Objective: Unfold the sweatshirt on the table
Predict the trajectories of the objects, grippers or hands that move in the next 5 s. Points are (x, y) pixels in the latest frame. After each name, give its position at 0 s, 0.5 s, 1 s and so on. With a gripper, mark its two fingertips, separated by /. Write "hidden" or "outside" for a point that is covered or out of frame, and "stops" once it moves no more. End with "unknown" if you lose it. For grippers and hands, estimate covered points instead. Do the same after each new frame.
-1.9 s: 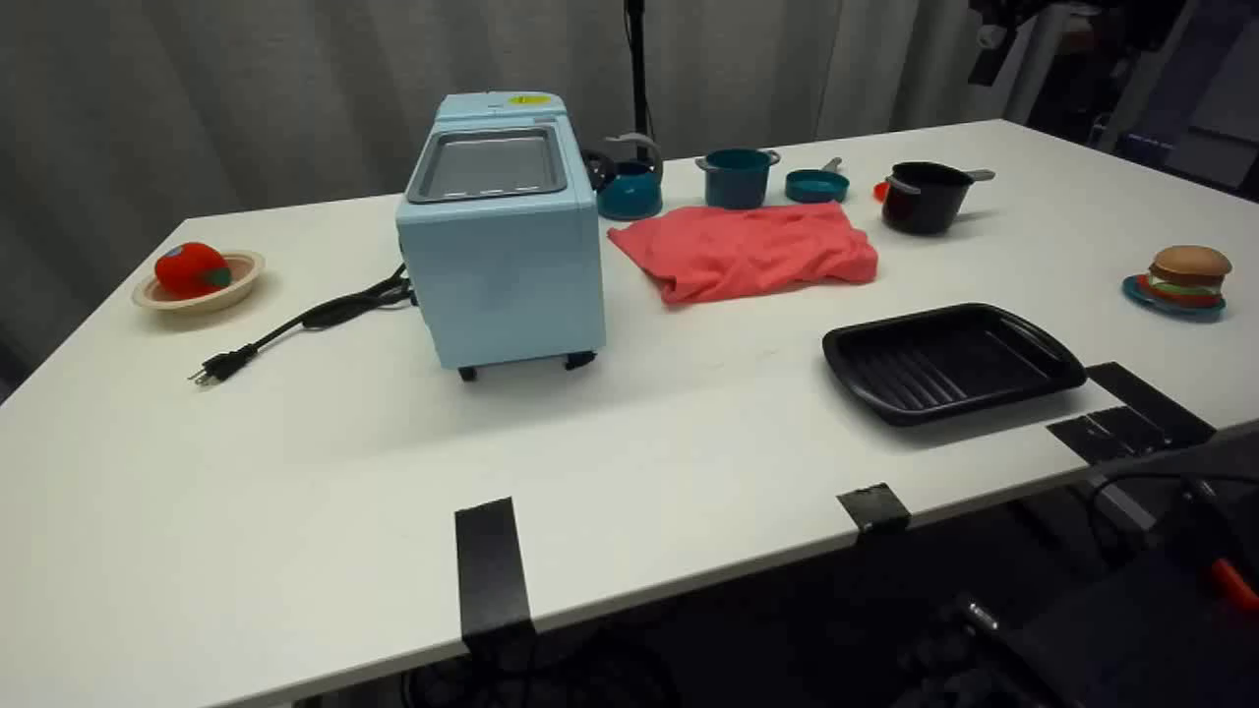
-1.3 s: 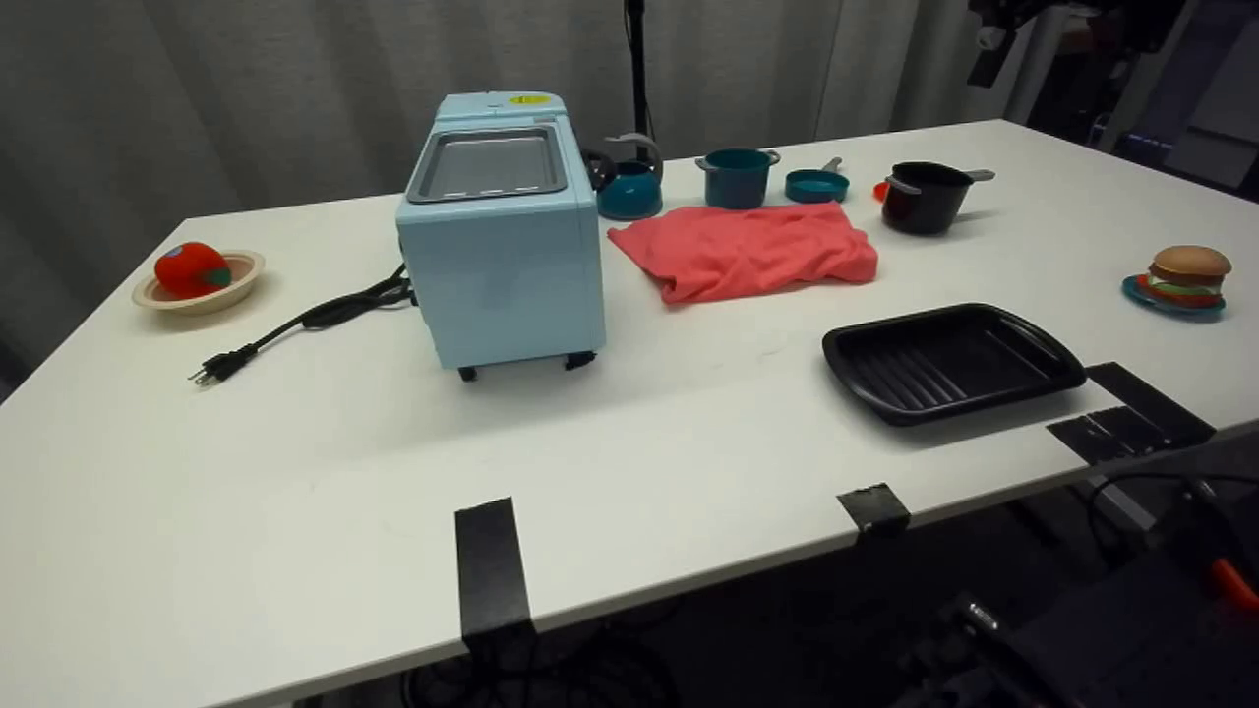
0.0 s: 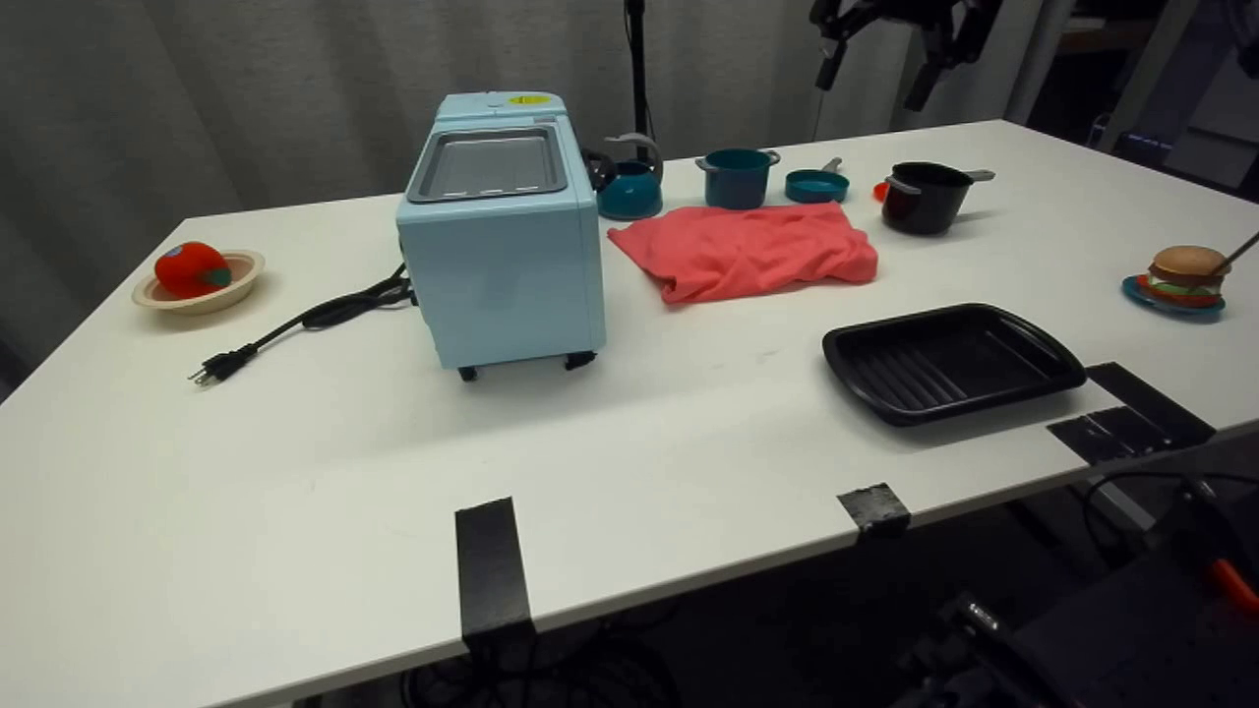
gripper: (912, 109)/(829, 91) (808, 140)/(736, 130) (750, 146)/(685, 138) (747, 147)/(683, 138) (745, 188)/(684, 184) (715, 211)/(659, 208) (674, 201)/(621, 199) (672, 211)/(622, 212) (669, 218)/(634, 220) (659, 222)/(652, 222) (663, 227)/(642, 228)

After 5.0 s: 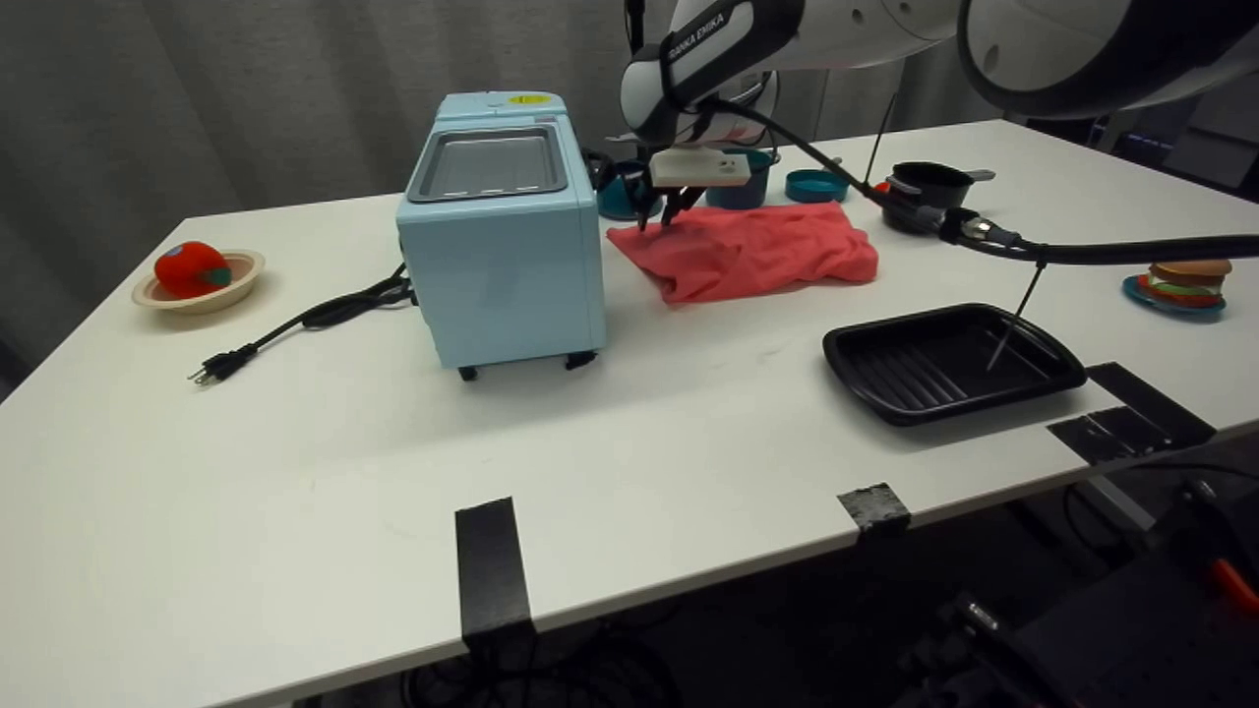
red sweatshirt: (744, 250) (748, 250) (748, 250) (746, 249) (744, 248) (744, 240) (746, 230) (764, 237) (771, 252) (783, 267) (794, 281)
gripper: (663, 227)/(642, 228) (674, 229)/(626, 231) (671, 232)/(635, 235) (657, 233)/(650, 233) (650, 222)/(648, 222) (666, 159)/(664, 159) (732, 132)/(730, 132) (813, 166)/(810, 167) (865, 252)/(862, 253) (852, 325)/(849, 325) (829, 354)/(825, 355)

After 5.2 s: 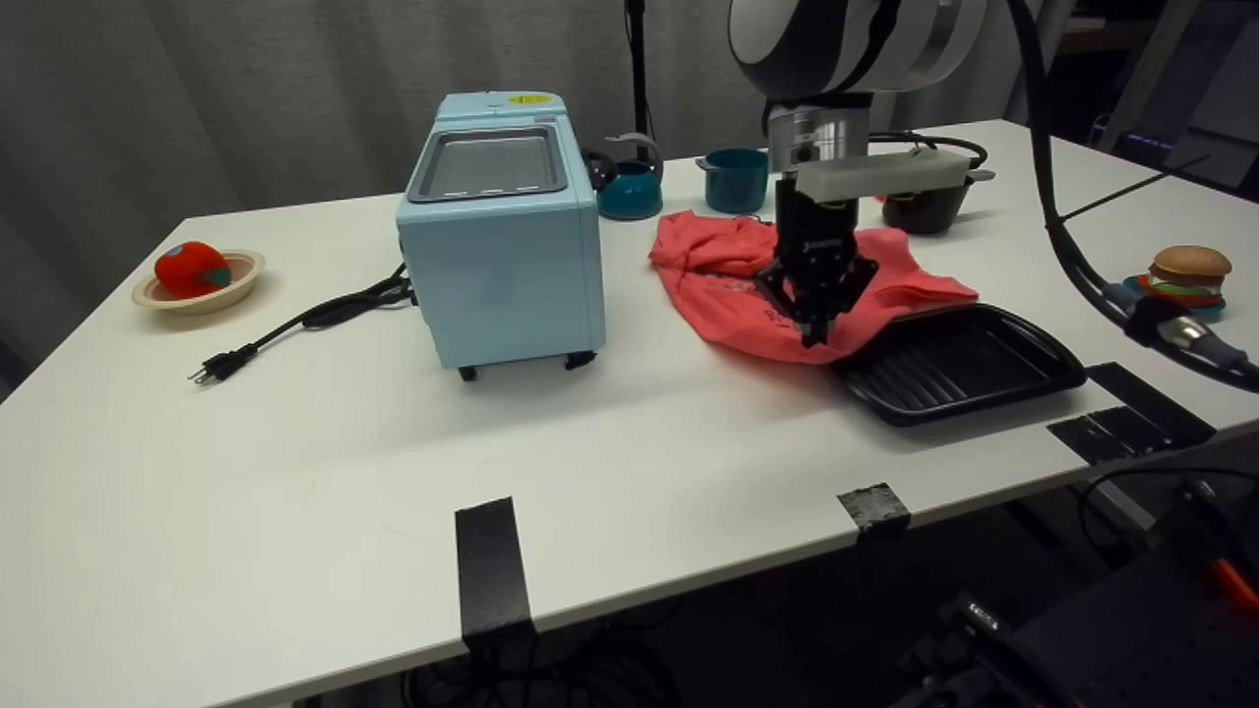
red sweatshirt: (799, 287) (794, 287) (789, 293) (785, 300) (785, 301) (785, 301) (785, 301) (784, 301) (783, 301) (777, 297) (770, 292)
gripper: (819, 356)/(816, 356) (790, 357)/(786, 357) (777, 342)/(748, 343) (784, 255)/(716, 251) (768, 195)/(702, 187) (747, 217)/(688, 211) (736, 239)/(681, 233) (743, 243)/(689, 235) (725, 245)/(700, 240) (711, 237)/(709, 237) (690, 198)/(687, 197)

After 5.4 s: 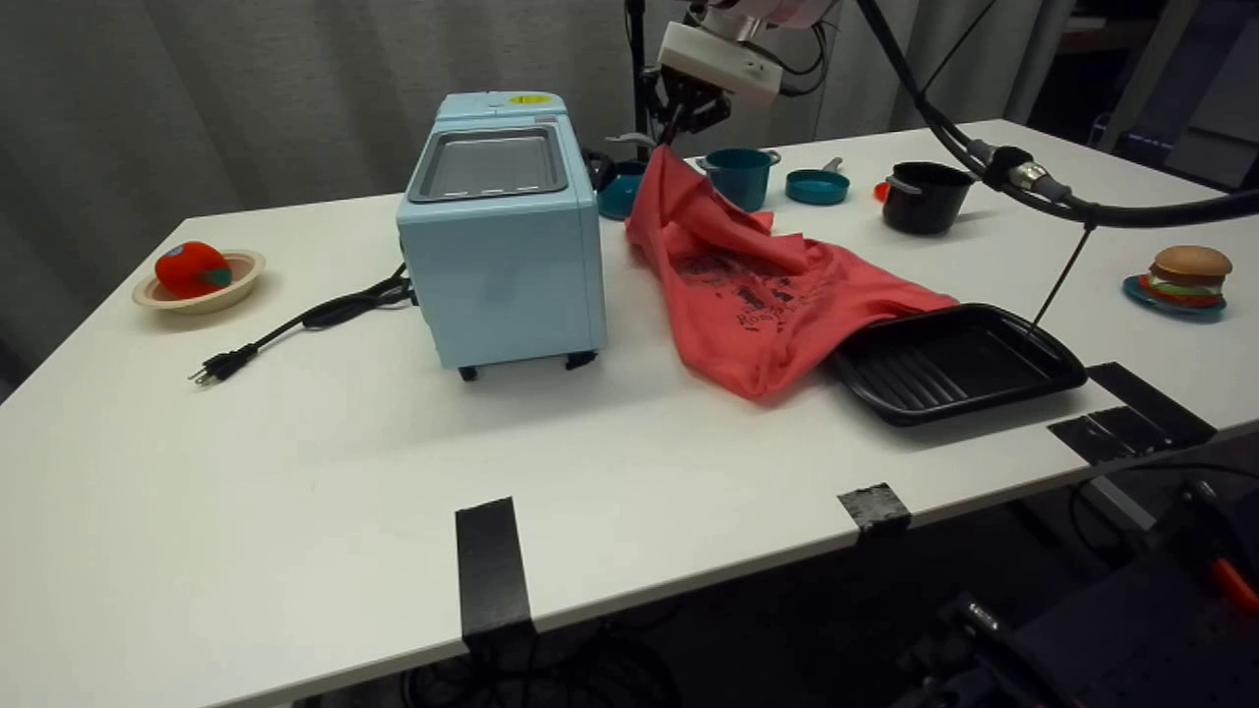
gripper: (663, 147)/(660, 146) (692, 190)/(667, 185) (733, 193)/(675, 182) (737, 208)/(681, 200) (750, 224)/(696, 219) (745, 232)/(716, 229) (730, 232)/(730, 232) (707, 209)/(706, 209) (669, 167)/(668, 166) (725, 173)/(724, 173) (756, 182)/(755, 182)

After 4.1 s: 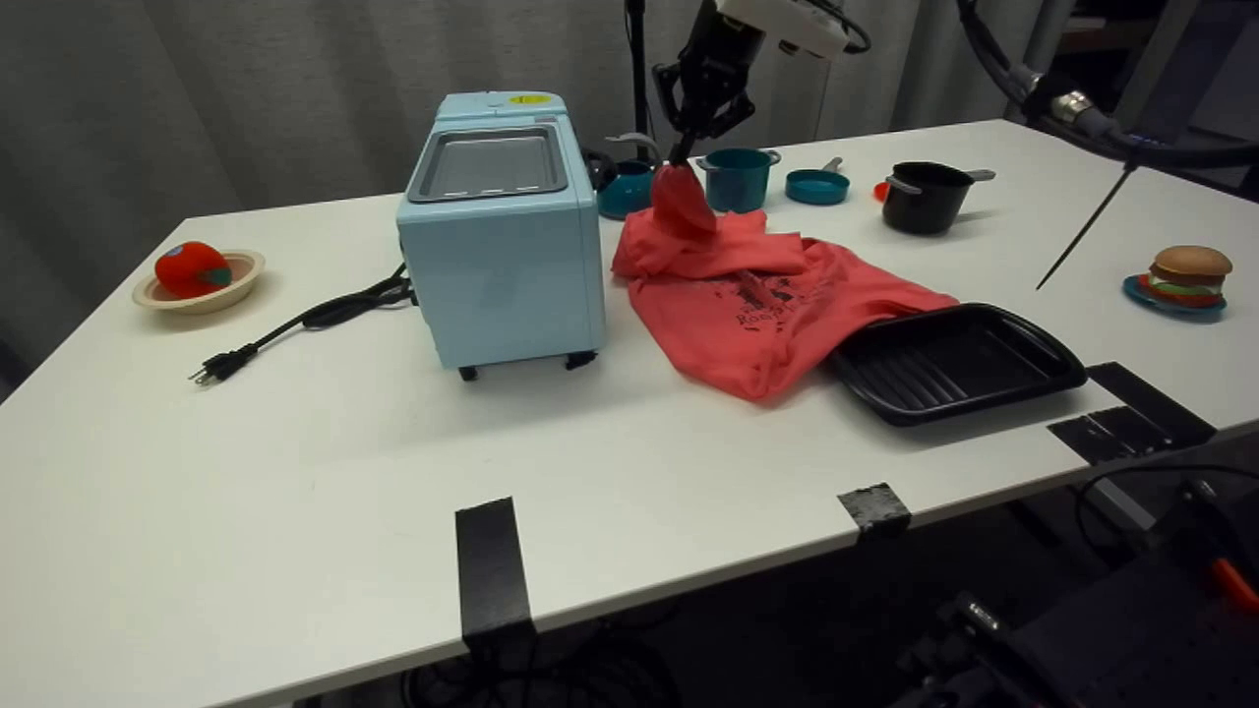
gripper: (678, 166)/(678, 166) (738, 174)/(737, 174) (755, 188)/(754, 188) (769, 197)/(736, 179) (761, 168)/(703, 144) (758, 175)/(702, 163) (796, 195)/(741, 191) (810, 220)/(754, 217) (811, 245)/(754, 241) (793, 247)/(741, 244) (762, 261)/(743, 260)

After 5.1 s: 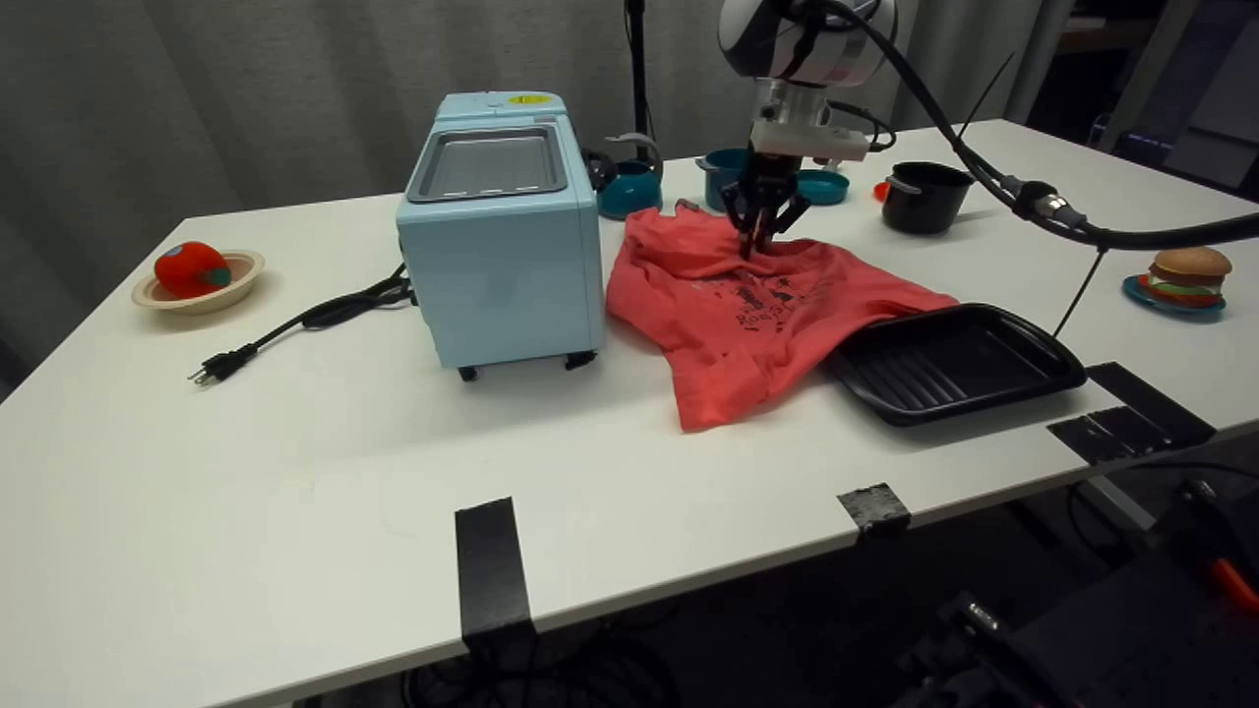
red sweatshirt: (755, 305) (756, 299) (757, 293) (758, 286) (765, 278) (770, 275) (772, 279) (774, 283) (784, 285) stops
gripper: (756, 260)/(747, 259) (748, 243)/(744, 243) (753, 163)/(749, 163) (808, 94)/(804, 94) (874, 32)/(870, 31) outside (924, 6)/(921, 5) (921, 67)/(917, 66) (980, 103)/(975, 103) (1021, 114)/(989, 118) (1028, 84)/(957, 93)

